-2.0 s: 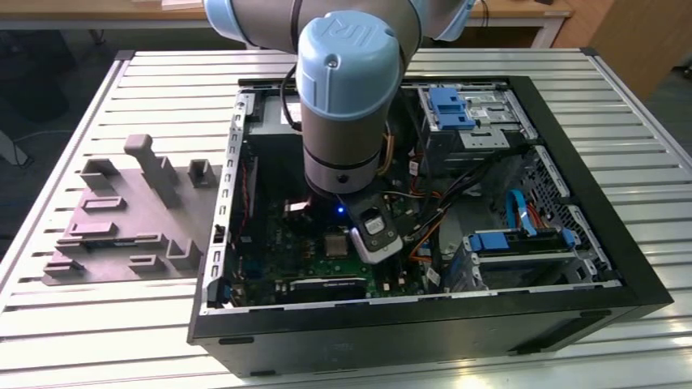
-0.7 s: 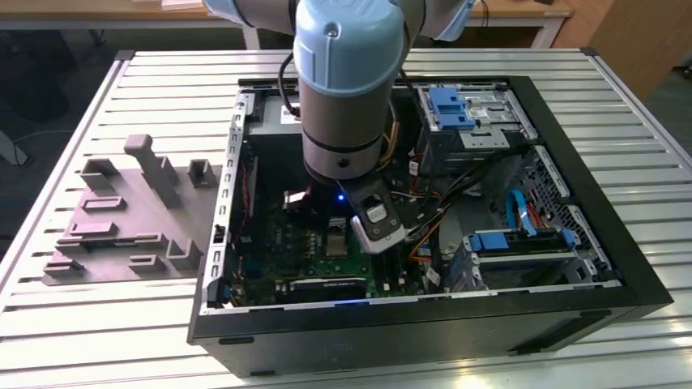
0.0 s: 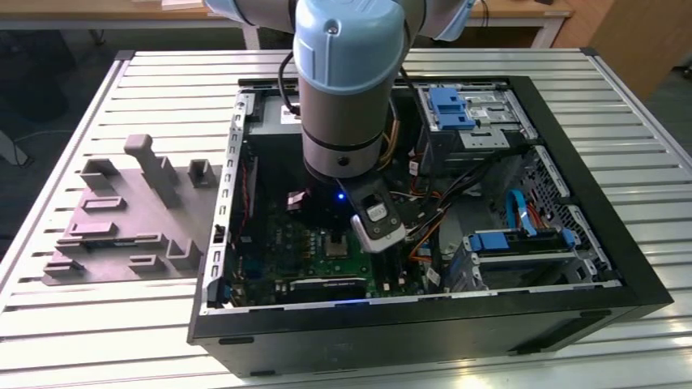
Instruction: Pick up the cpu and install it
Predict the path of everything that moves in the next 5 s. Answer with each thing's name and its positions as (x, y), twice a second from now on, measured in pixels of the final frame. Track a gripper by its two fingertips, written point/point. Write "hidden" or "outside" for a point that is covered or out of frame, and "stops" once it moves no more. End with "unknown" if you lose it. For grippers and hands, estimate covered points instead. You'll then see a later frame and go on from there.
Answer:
gripper: (344, 242)/(337, 242) (341, 242)/(340, 242) (341, 241)/(340, 242) (341, 241)/(340, 241) (341, 240)/(340, 240) (341, 237)/(340, 237) (341, 233)/(340, 233) (341, 232)/(340, 232) (341, 228)/(340, 228) stops

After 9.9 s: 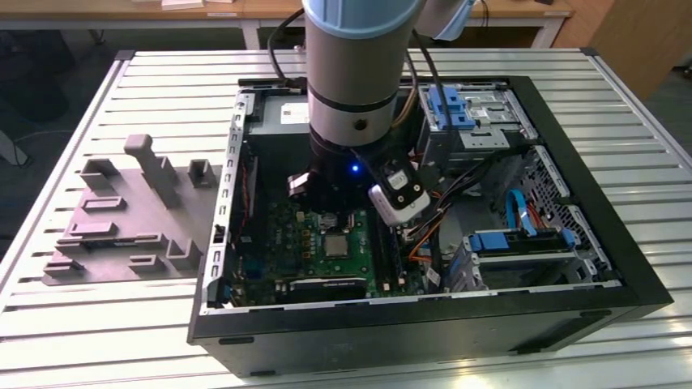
gripper: (345, 226)/(345, 226) (349, 224)/(349, 224) (349, 217)/(349, 218) (355, 214)/(355, 214) (359, 211)/(358, 211) (358, 213)/(357, 213) (359, 214)/(359, 214) (362, 207)/(361, 207) stops

